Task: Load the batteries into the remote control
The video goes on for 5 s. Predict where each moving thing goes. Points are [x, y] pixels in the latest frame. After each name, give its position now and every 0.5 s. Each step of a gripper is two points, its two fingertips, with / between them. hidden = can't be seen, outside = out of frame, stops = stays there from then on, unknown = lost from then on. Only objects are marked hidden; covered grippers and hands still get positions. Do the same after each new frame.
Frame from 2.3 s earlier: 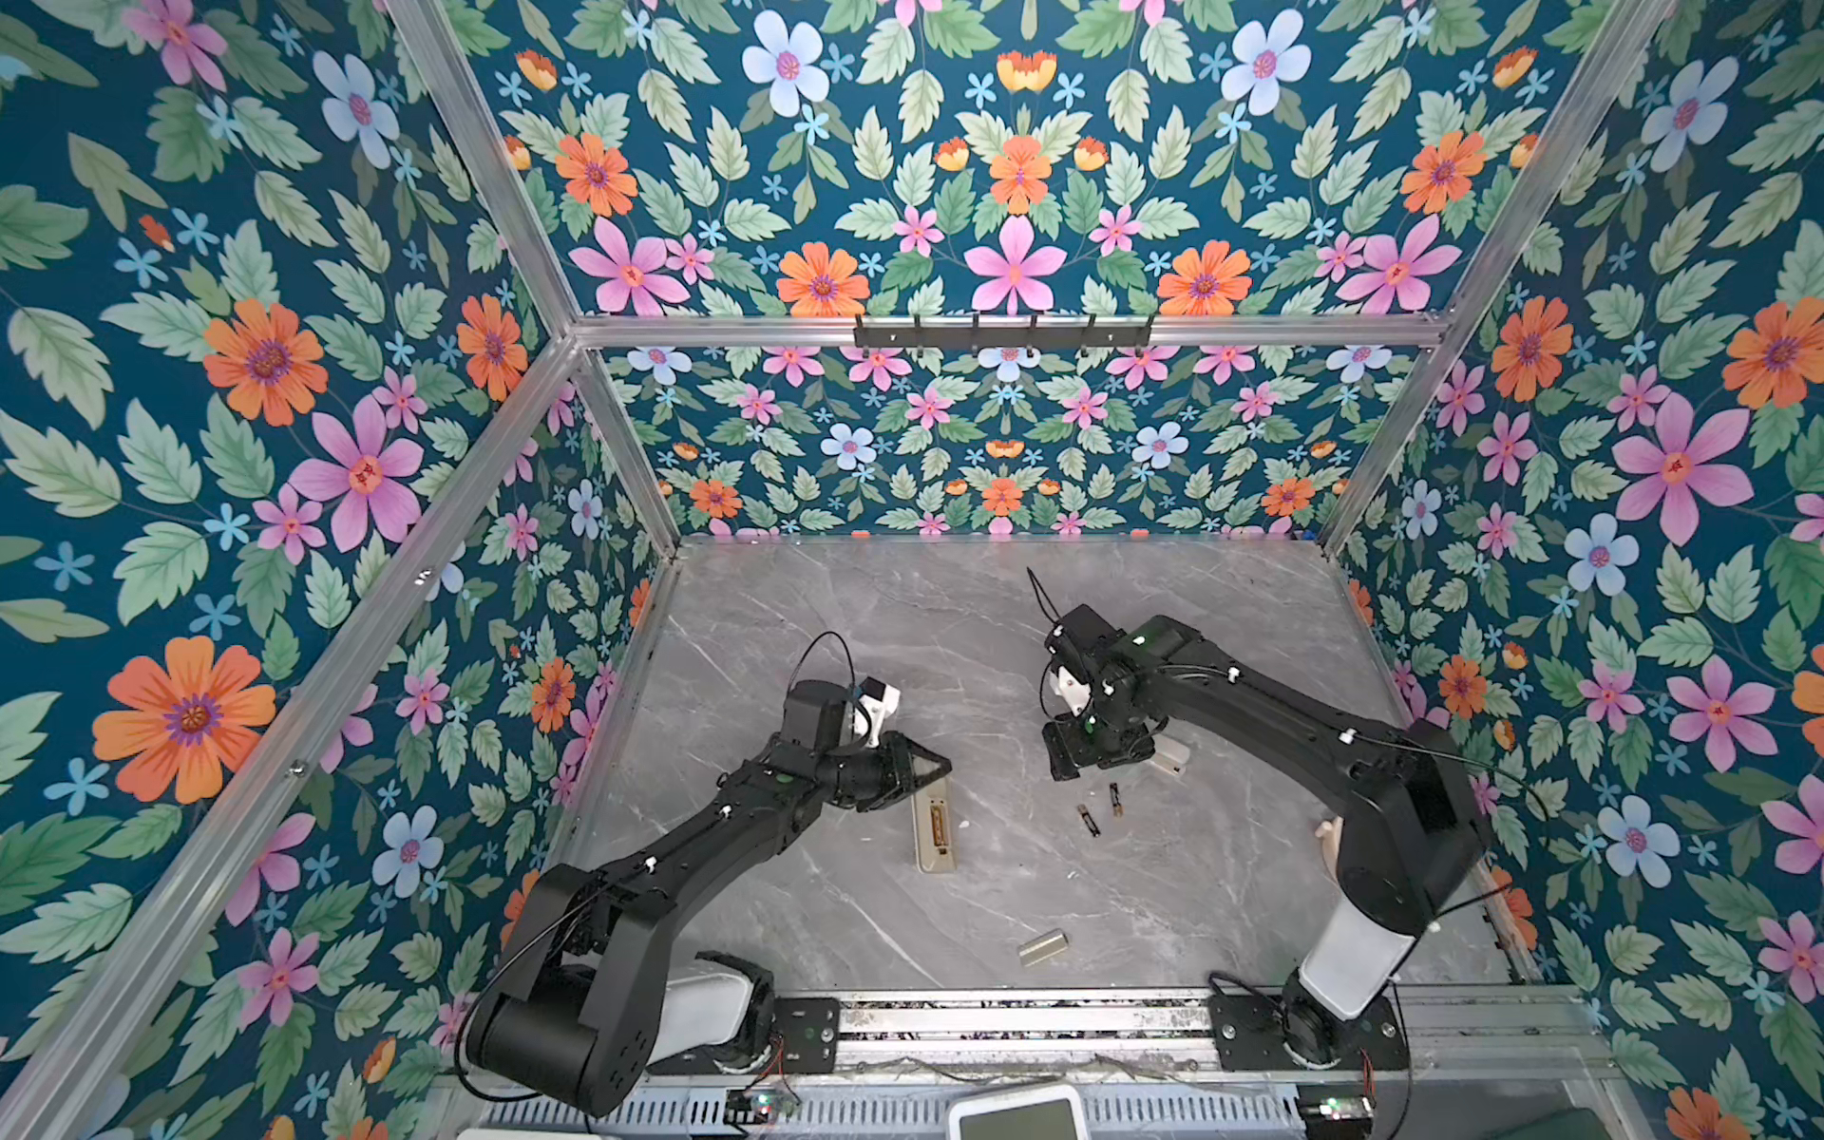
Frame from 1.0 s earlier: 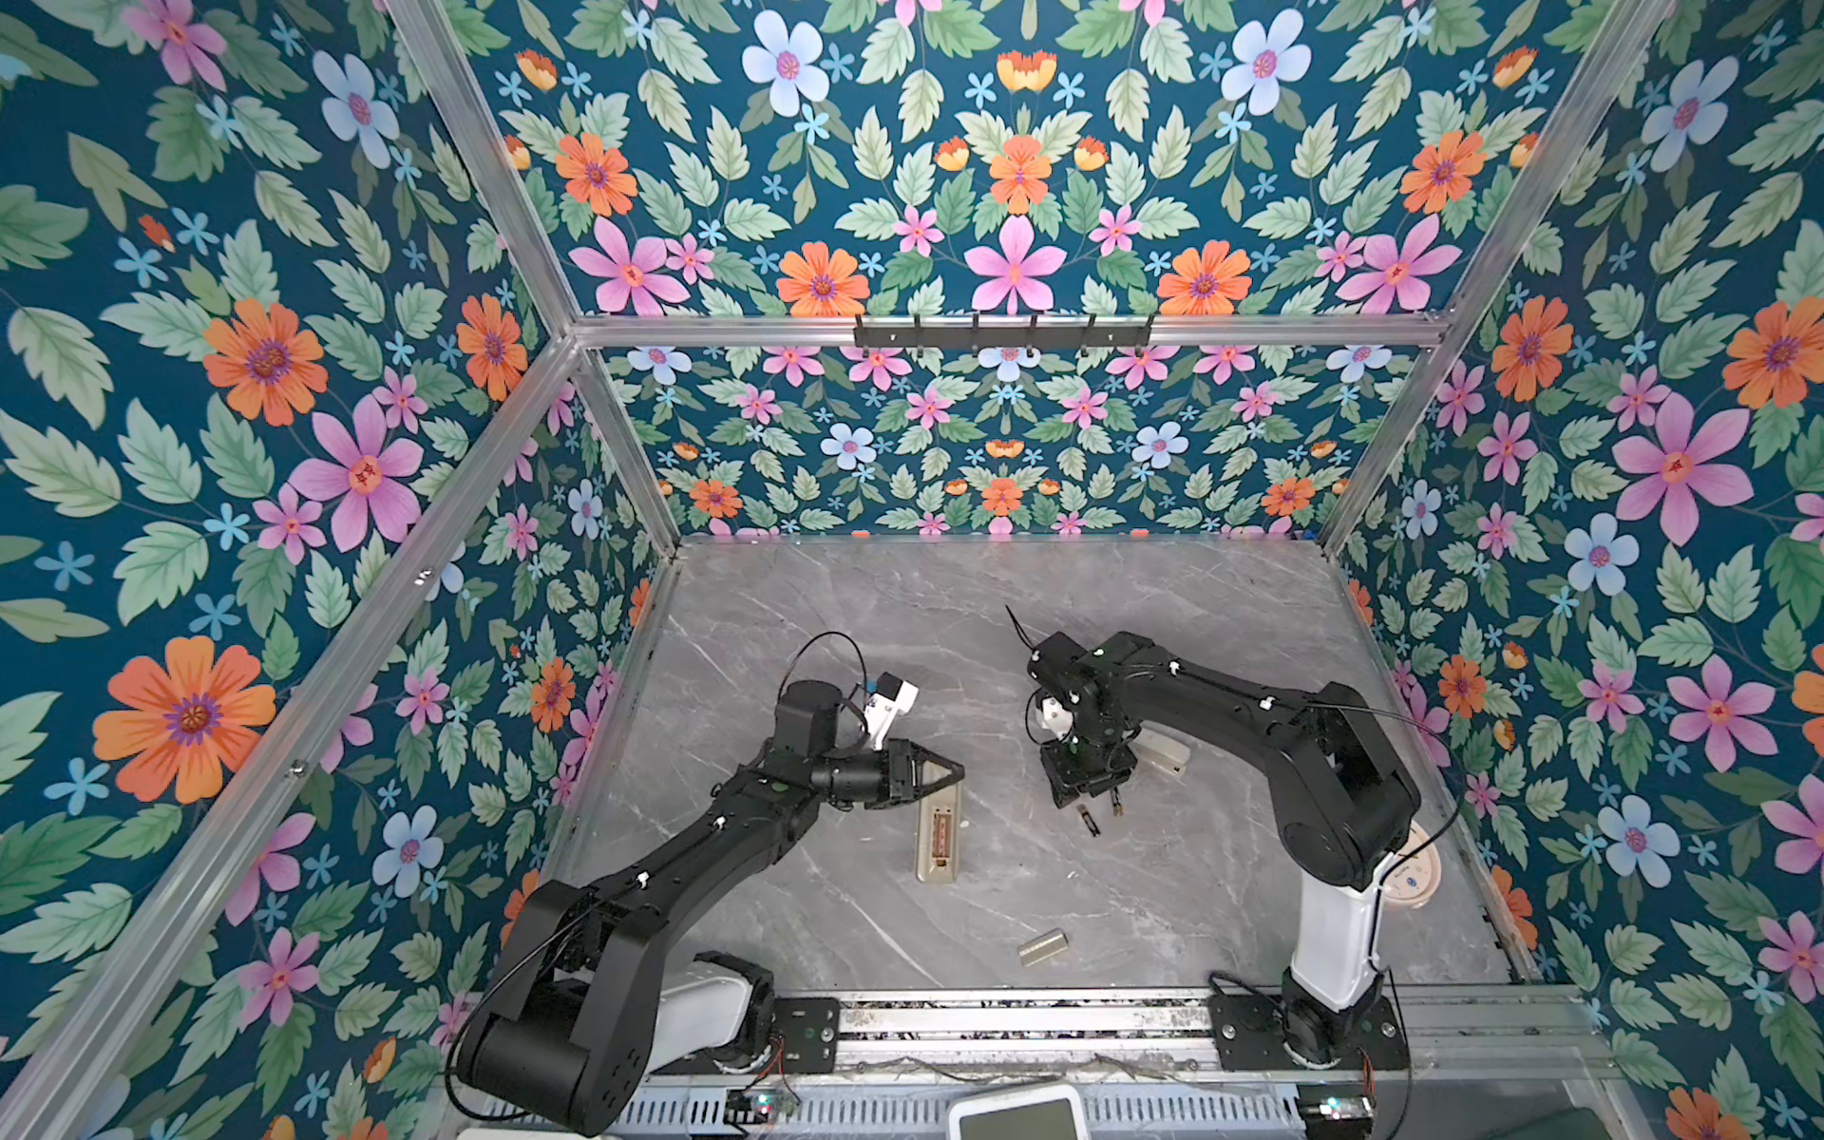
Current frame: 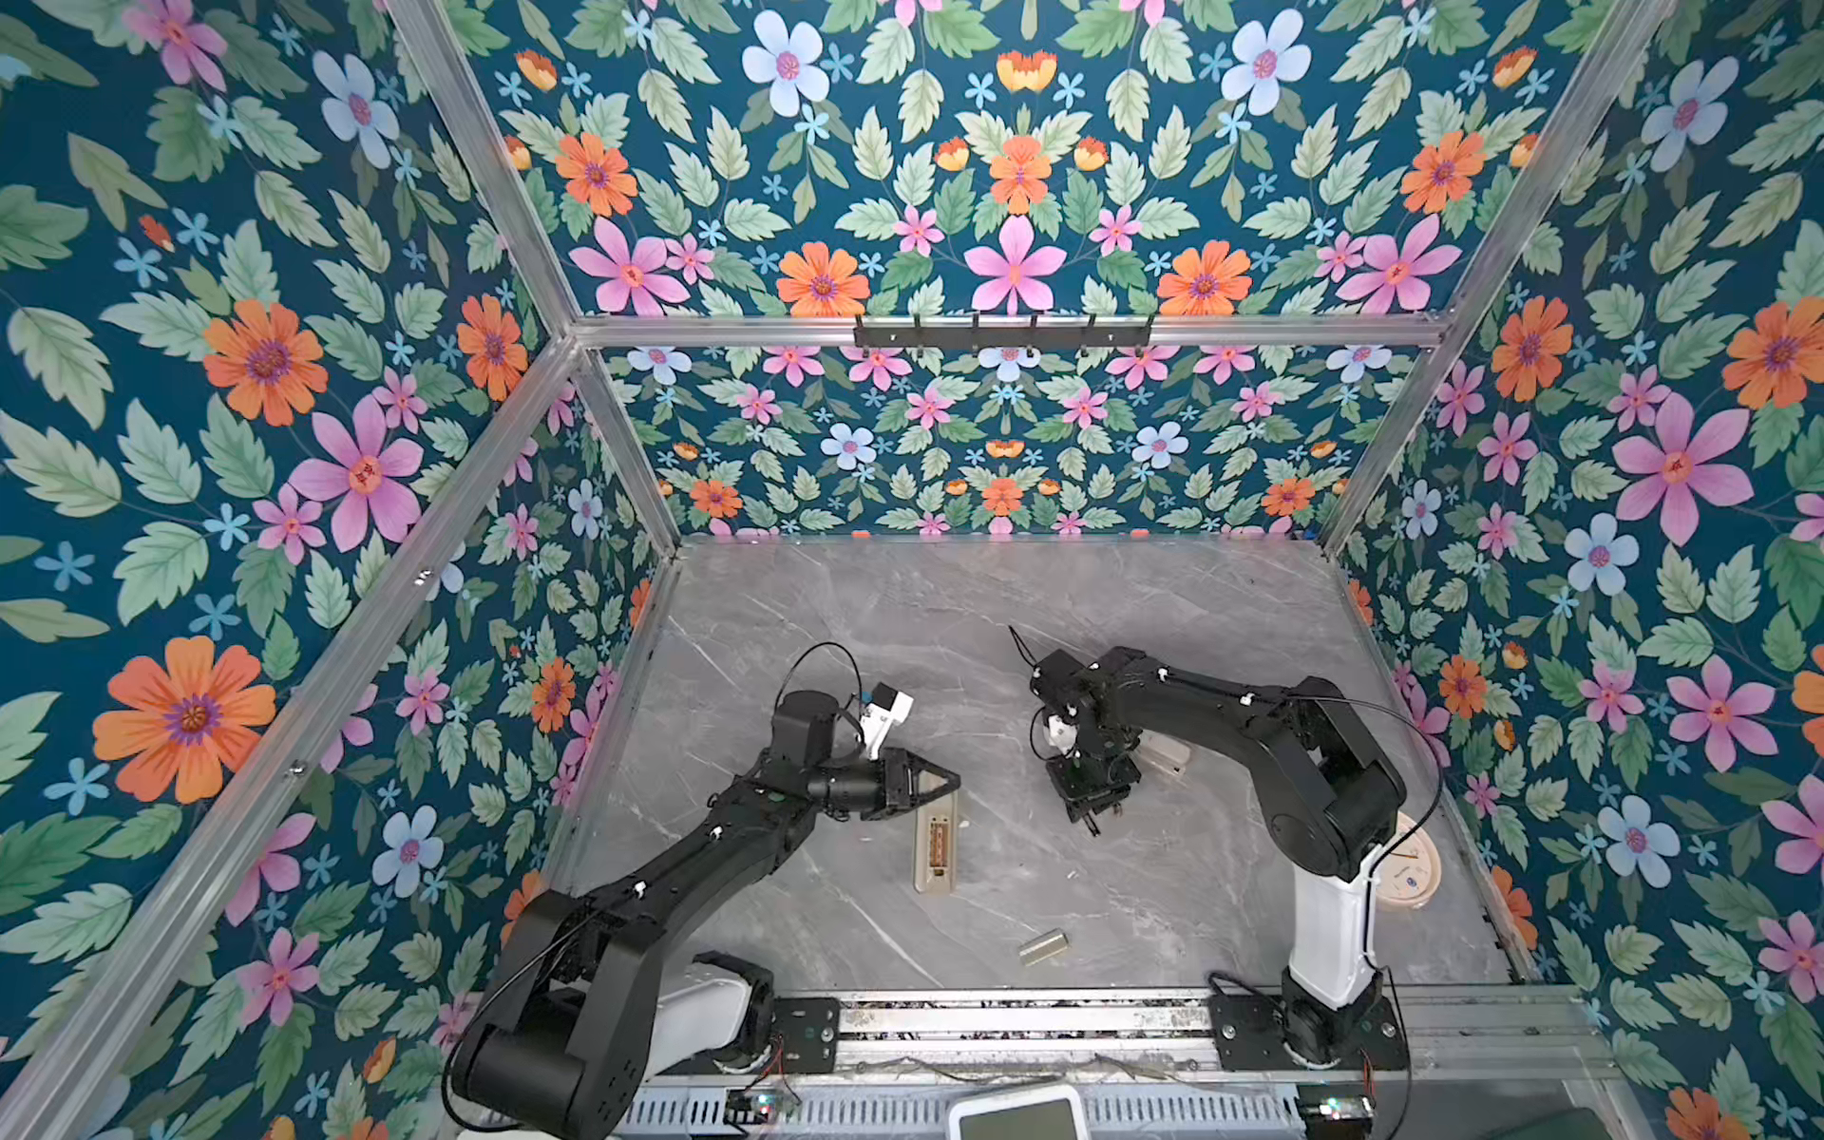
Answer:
beige remote control: [935, 835] [935, 835] [936, 827] [935, 812] [926, 792] [919, 772] [919, 753] [923, 731] stops
small black battery: [1089, 821] [1089, 821] [1089, 824] [1083, 813] [1074, 783] [1058, 753] [1022, 728] [958, 714] [937, 720] stops
robot's left gripper: [953, 786]/[959, 783] [953, 785]/[960, 782] [953, 783]/[959, 779] [953, 762]/[960, 759] [937, 746]/[944, 742] [928, 723]/[934, 718] [927, 708]/[934, 704] [929, 682]/[934, 676] stops
robot's right gripper: [1072, 819]/[1092, 812] [1078, 818]/[1092, 814] [1084, 827]/[1089, 825] [1074, 806]/[1078, 805] [1066, 778]/[1071, 777] [1064, 736]/[1068, 735] [1022, 710]/[1026, 708] [947, 693]/[950, 691] [933, 699]/[937, 697] stops

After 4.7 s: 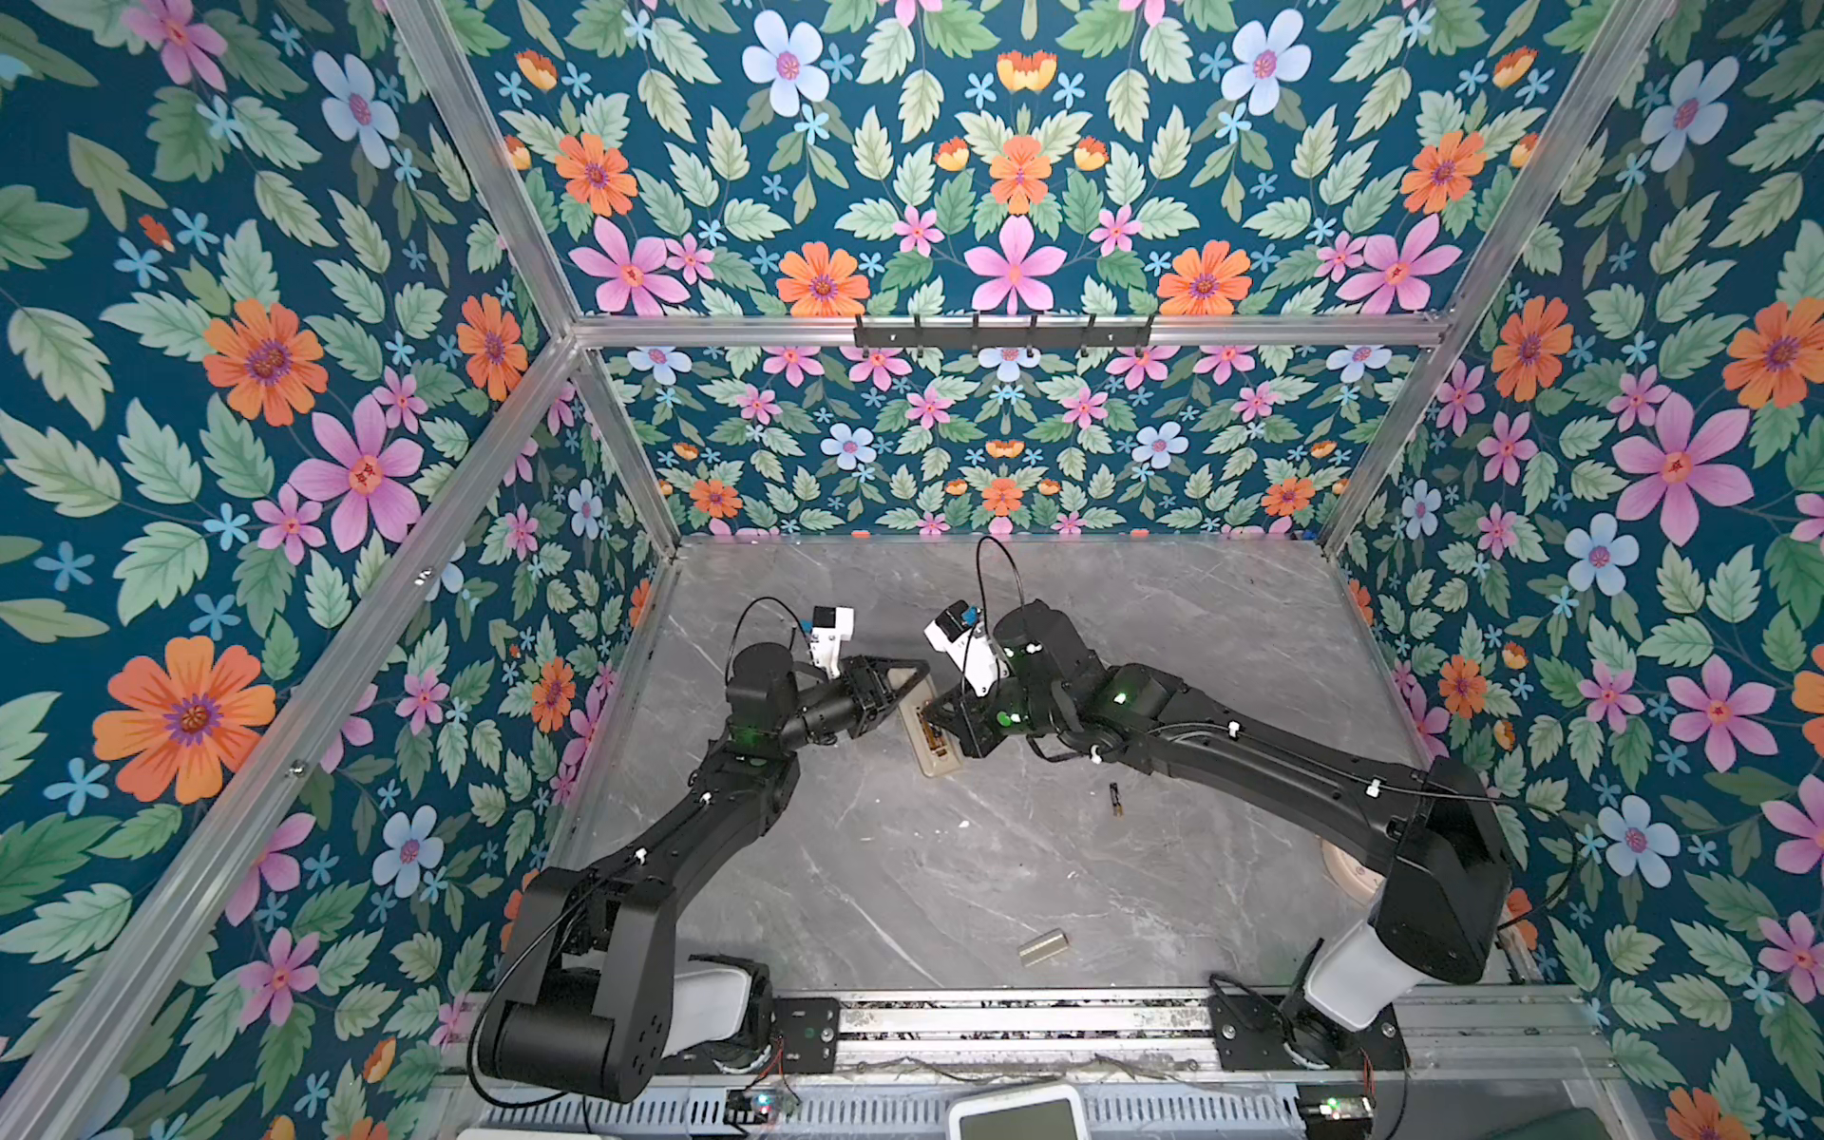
beige remote control: [923, 721] [923, 721] [921, 721] [923, 724] [923, 724] [923, 729] [923, 738] [923, 751] stops
small black battery: [932, 732] [932, 732] [932, 737] [932, 741] [932, 741] [931, 746] [929, 755] [929, 768] stops
robot's left gripper: [925, 674]/[928, 667] [924, 674]/[928, 667] [922, 673]/[927, 667] [922, 675]/[928, 669] [924, 674]/[929, 669] [927, 680]/[932, 674] [938, 692]/[943, 687] [939, 704]/[945, 699] stops
robot's right gripper: [928, 711]/[932, 709] [930, 711]/[933, 708] [925, 716]/[929, 713] [927, 718]/[933, 714] [930, 720]/[948, 706] [927, 717]/[956, 692] [968, 736]/[978, 710] [944, 738]/[952, 710] [936, 753]/[943, 727] [933, 756]/[938, 738] [930, 759]/[933, 746]

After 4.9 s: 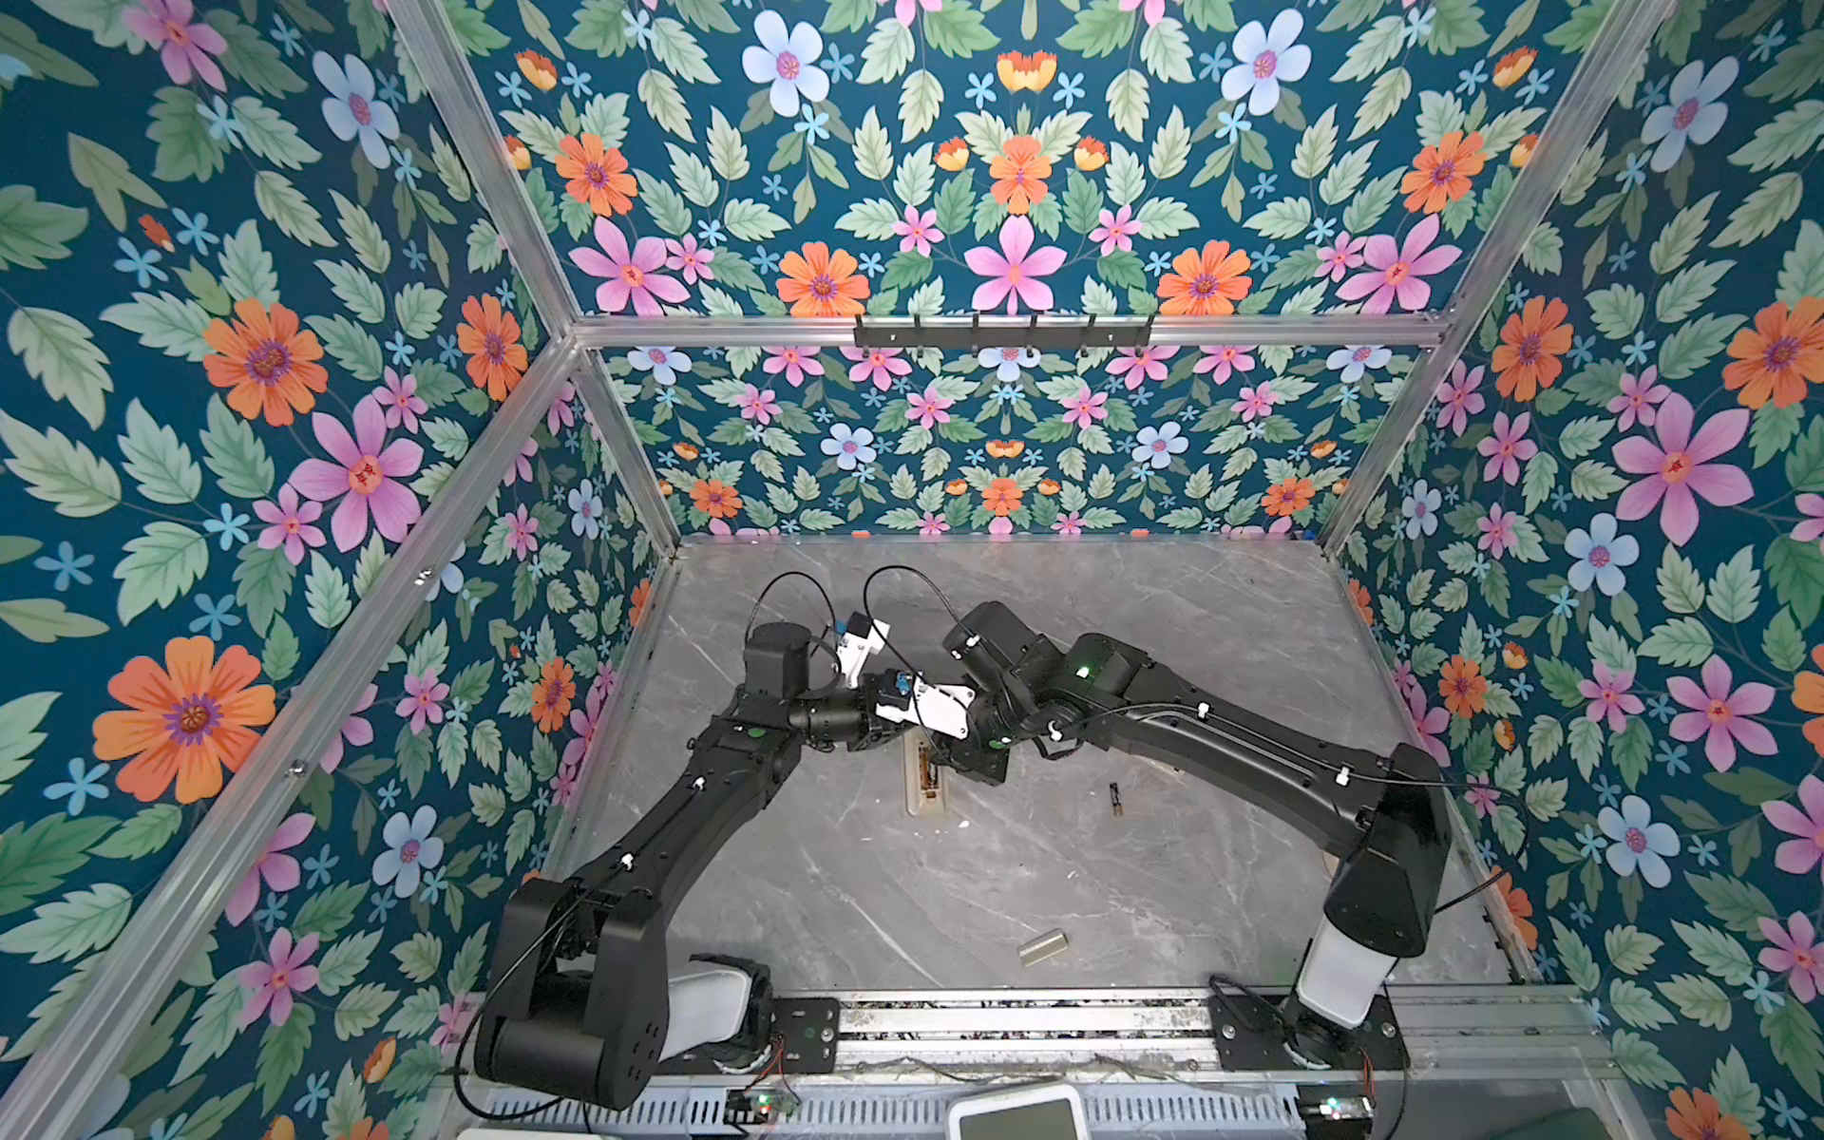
robot's right gripper: [931, 759]/[934, 744] [929, 758]/[931, 748] [924, 761]/[926, 753] [929, 757]/[934, 741] [961, 722]/[991, 692] [1096, 739]/[1148, 728] [1103, 804]/[1142, 800] [1102, 812]/[1128, 810] [1120, 820]/[1126, 820] [1080, 795]/[1084, 794] [1056, 753]/[1060, 752]

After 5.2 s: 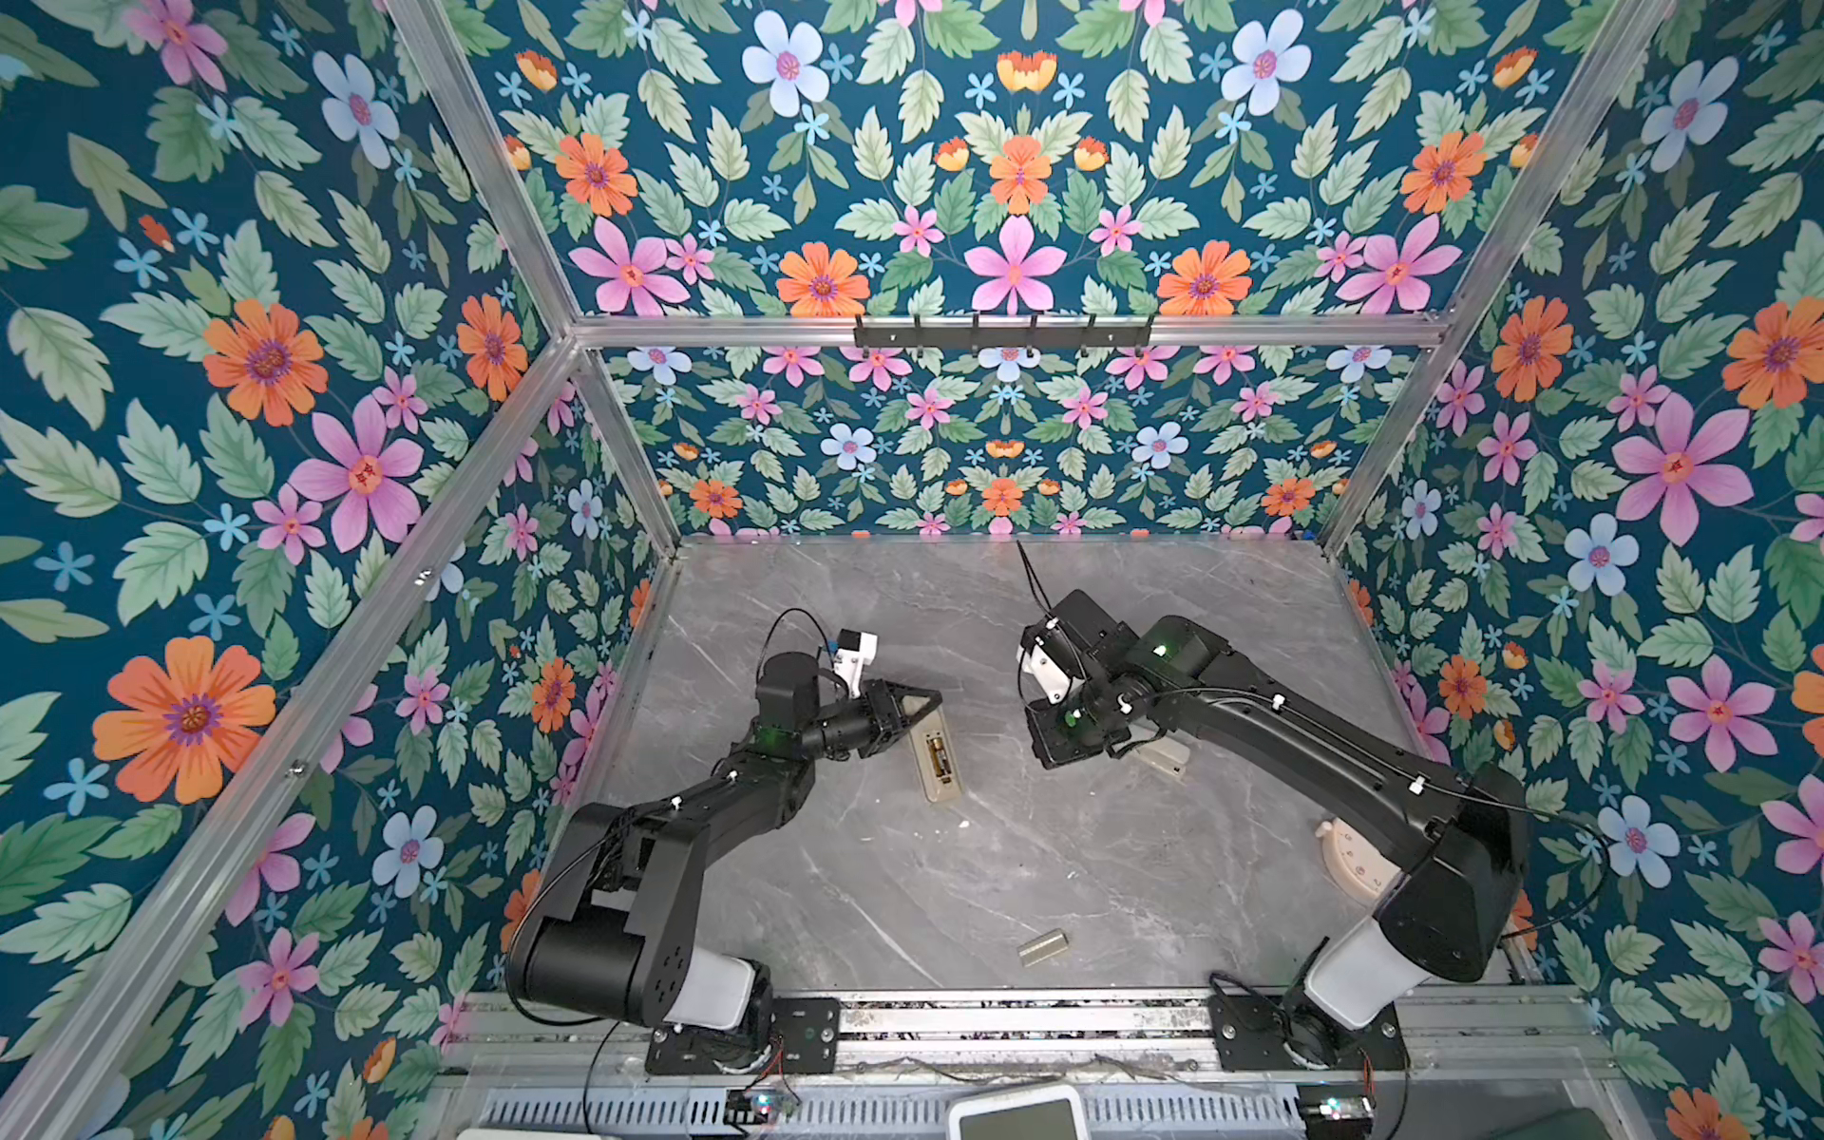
robot's right gripper: [1038, 749]/[1042, 748] [989, 741]/[993, 740] [944, 757]/[948, 756] [947, 765]/[951, 764] [947, 771]/[951, 770] [946, 770]/[949, 769] [943, 767]/[956, 762] [939, 758]/[957, 750] [926, 756]/[950, 739] [984, 782]/[994, 744] [956, 794]/[958, 760]

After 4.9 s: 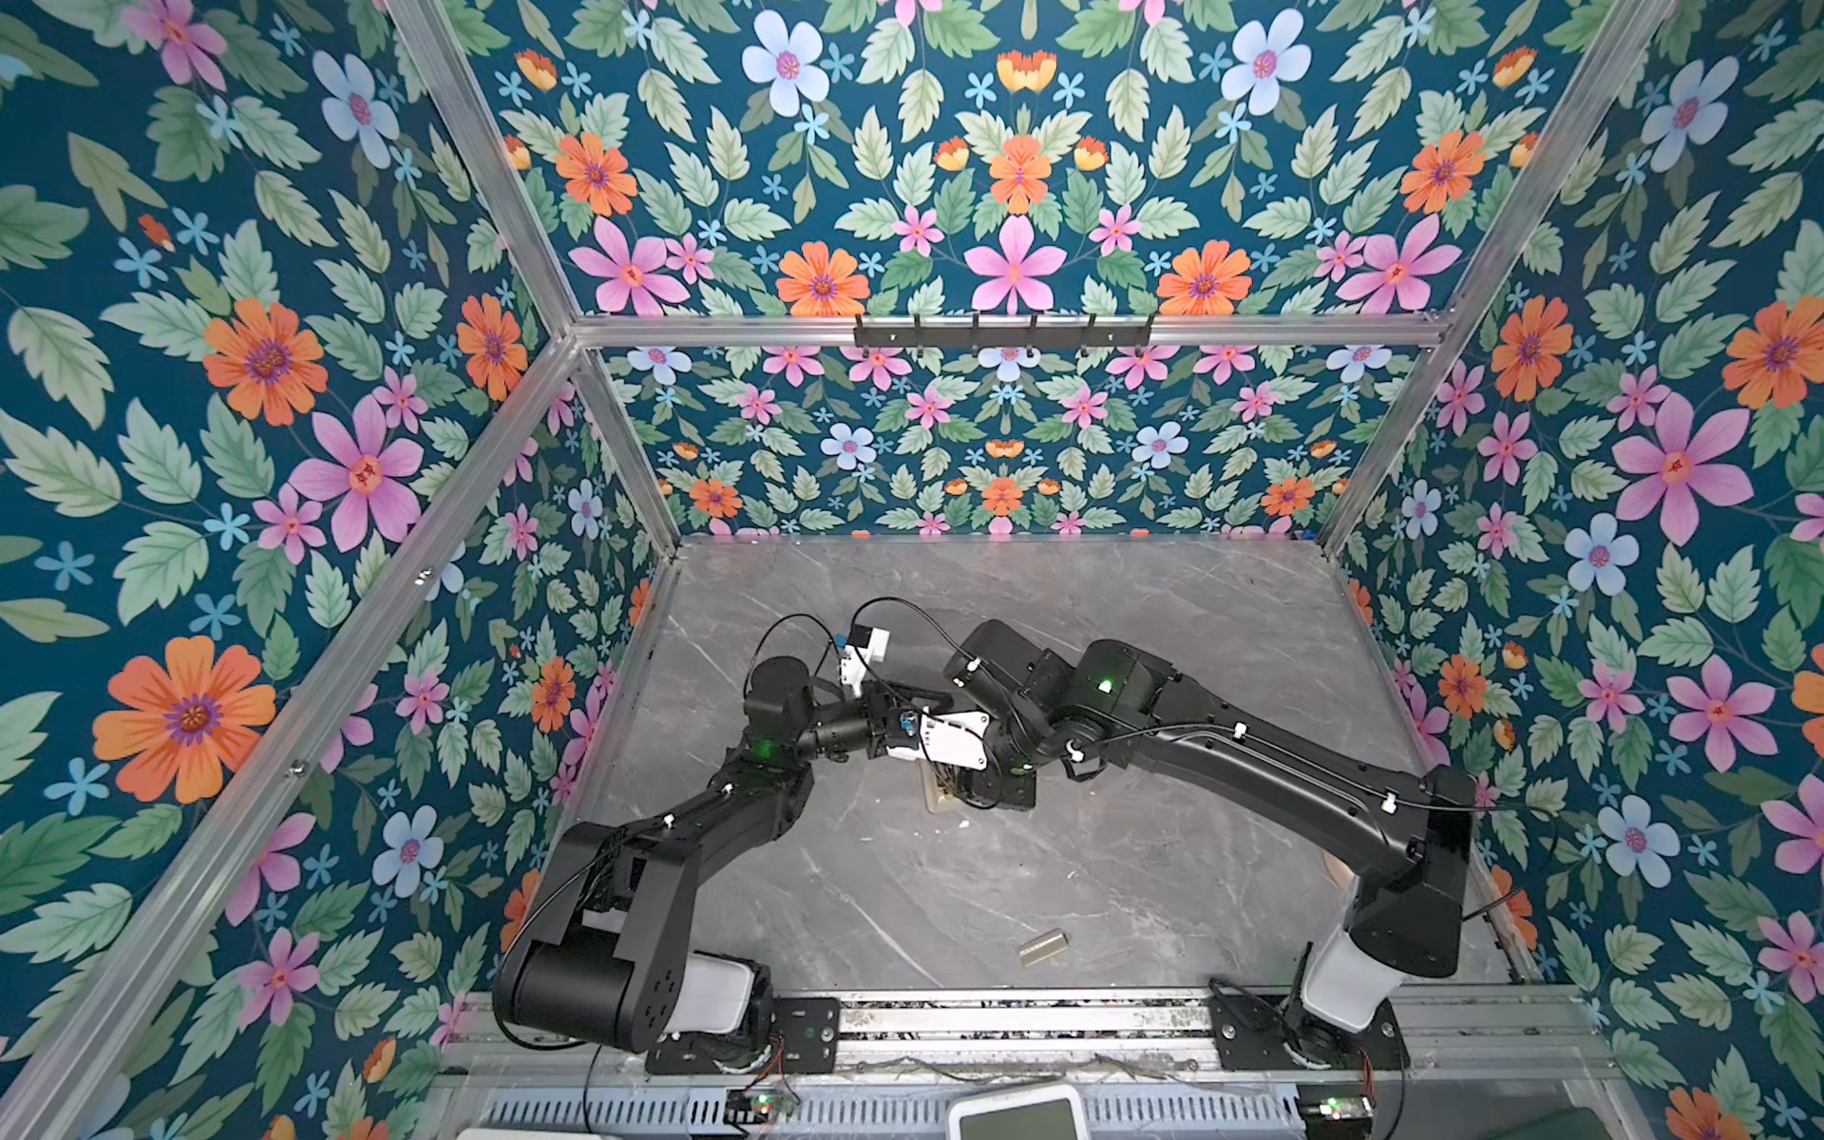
robot's right gripper: [960, 793]/[962, 757] [955, 797]/[955, 768] [954, 807]/[953, 782] [954, 804]/[953, 774] [949, 801]/[947, 768] [943, 805]/[941, 776] [941, 801]/[939, 780] [936, 794]/[935, 781] [932, 788]/[932, 786] [931, 773]/[934, 754] [1025, 790]/[1063, 755]

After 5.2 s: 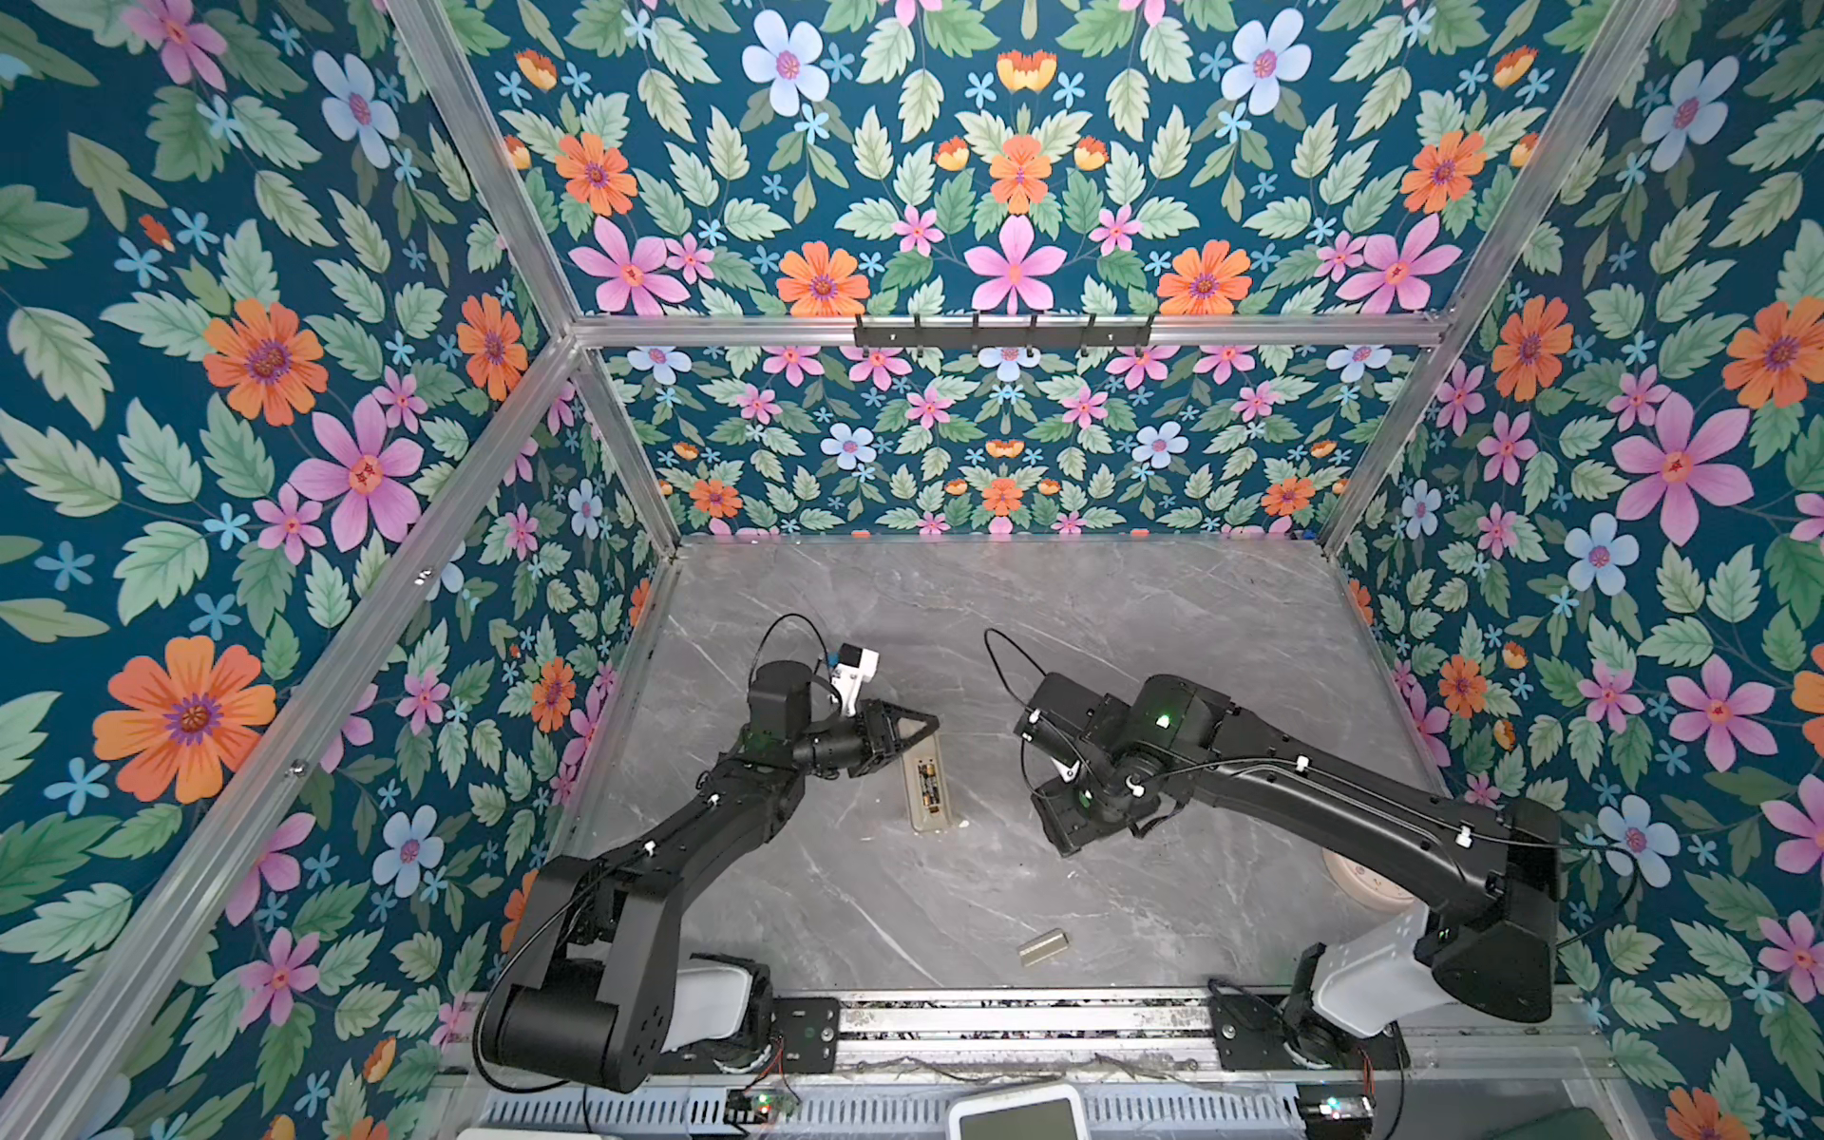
beige remote control: [923, 775] [922, 788] [921, 801] [922, 801] [923, 797] [923, 794] [921, 793] [907, 810] [885, 811] stops
small black battery: [926, 789] [925, 802] [924, 815] [925, 815] [926, 812] [926, 808] [924, 808] [910, 824] [891, 825] stops
small black battery: [935, 787] [933, 800] [932, 813] [935, 812] [937, 809] [935, 805] [933, 805] [919, 821] [900, 823] stops
robot's left gripper: [931, 728]/[937, 723] [914, 761]/[921, 757] [928, 755]/[932, 752] [935, 730]/[936, 728] [935, 734]/[935, 732] [935, 735]/[936, 731] [926, 742]/[931, 738] [917, 756]/[923, 752] [884, 764]/[889, 757] [876, 761]/[880, 753] [872, 759]/[876, 751]
robot's right gripper: [1049, 836]/[1097, 812] [1005, 905]/[1059, 900] [947, 808]/[992, 804] [932, 791]/[966, 786] [927, 789]/[944, 786] [919, 787]/[944, 781] [944, 768]/[998, 756] [1019, 925]/[1084, 896] [1020, 967]/[1052, 907] [1060, 983]/[1070, 916] [1052, 970]/[1058, 911]

